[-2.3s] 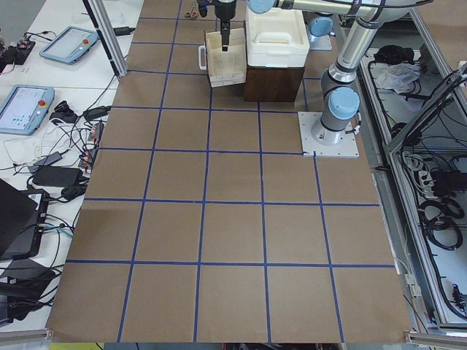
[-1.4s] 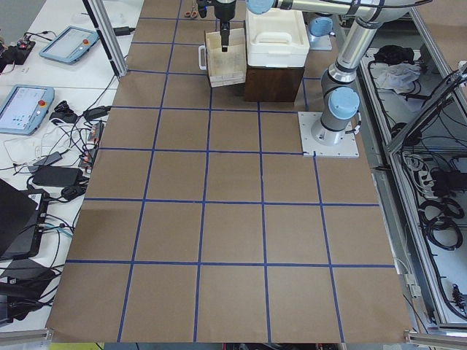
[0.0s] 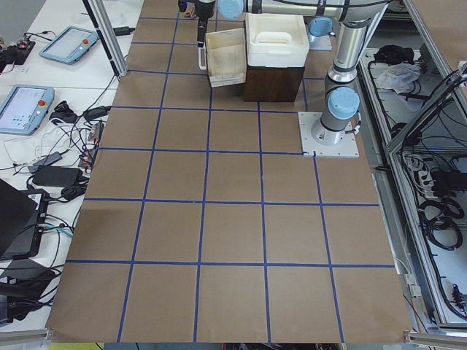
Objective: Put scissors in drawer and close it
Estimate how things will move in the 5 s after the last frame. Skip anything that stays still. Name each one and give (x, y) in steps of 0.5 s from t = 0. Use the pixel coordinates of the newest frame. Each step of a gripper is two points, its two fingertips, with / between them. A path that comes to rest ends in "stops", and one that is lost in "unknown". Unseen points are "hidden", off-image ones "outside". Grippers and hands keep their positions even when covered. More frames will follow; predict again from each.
robot's left gripper: (201, 48)/(203, 33) (201, 46)/(203, 32) (209, 47)/(209, 32) (212, 46)/(212, 31) (213, 46)/(212, 31) (215, 48)/(214, 33) (220, 47)/(218, 32) stops
robot's right gripper: outside outside outside outside (206, 3)/outside (204, 2)/outside (201, 3)/(187, 1) (200, 6)/(187, 5) (201, 9)/(187, 8) (201, 10)/(188, 9) (200, 11)/(190, 11)

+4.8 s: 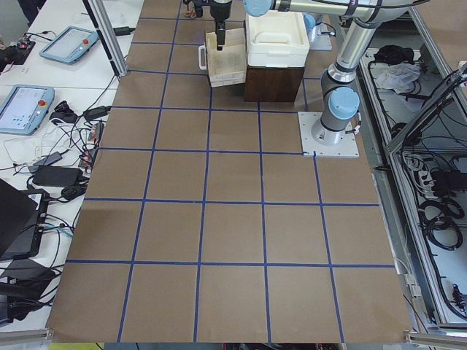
orange-handled scissors: (192, 12) (193, 12) hidden hidden hidden hidden hidden (211, 29) (214, 37) (217, 45) (219, 52)
robot's right gripper: (201, 10)/(189, 10) (198, 11)/(192, 11) (195, 7)/(193, 6) (193, 2)/(191, 2) outside outside (203, 8)/(200, 7) (217, 29)/(214, 28) (226, 42)/(224, 41) (225, 47)/(222, 47) (222, 49)/(219, 49)

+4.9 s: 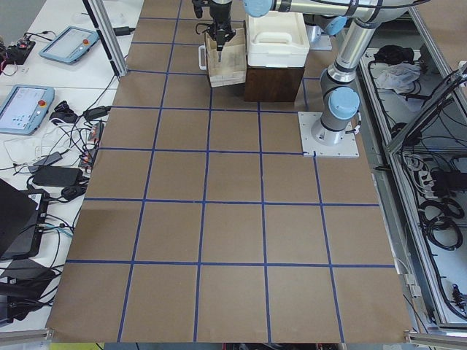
robot's left gripper: (219, 51)/(217, 36) (219, 51)/(217, 36) (219, 51)/(217, 36) (219, 51)/(217, 36) (219, 52)/(216, 36) (210, 53)/(207, 38) (196, 55)/(195, 41) (186, 59)/(187, 46) (186, 65)/(187, 53) (189, 71)/(190, 59) (196, 73)/(196, 63)
robot's right gripper: (222, 48)/(220, 48) (220, 50)/(217, 50) (223, 46)/(212, 42) (225, 39)/(211, 30) (221, 21)/(214, 11) (221, 0)/outside outside outside outside stops

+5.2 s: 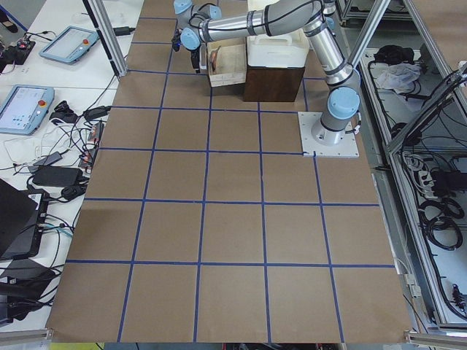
orange-handled scissors: (215, 58) (219, 57) (223, 56) (227, 55) (234, 55) (241, 55) hidden hidden hidden hidden hidden
wooden drawer with white handle: (225, 57) (229, 56) (233, 55) (238, 55) (245, 55) (252, 55) (259, 54) stops
robot's left gripper: (198, 73)/(199, 62) (202, 69)/(203, 59) (205, 65)/(205, 55) (211, 62)/(211, 51) (218, 64)/(218, 53) (226, 64)/(226, 53) (233, 66)/(232, 56) (235, 65)/(235, 55) (226, 61)/(226, 51) (217, 47)/(216, 35) (225, 36)/(223, 23)

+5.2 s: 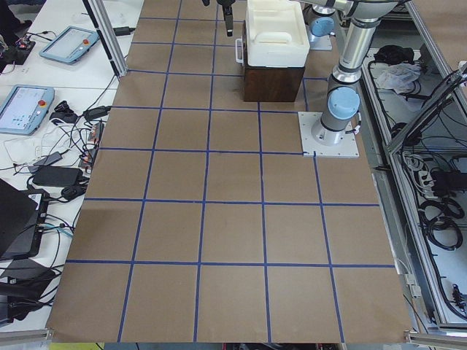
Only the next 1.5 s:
robot's left gripper: (230, 37)/(227, 23) (226, 43)/(224, 28) (223, 45)/(222, 30) (223, 45)/(222, 30)

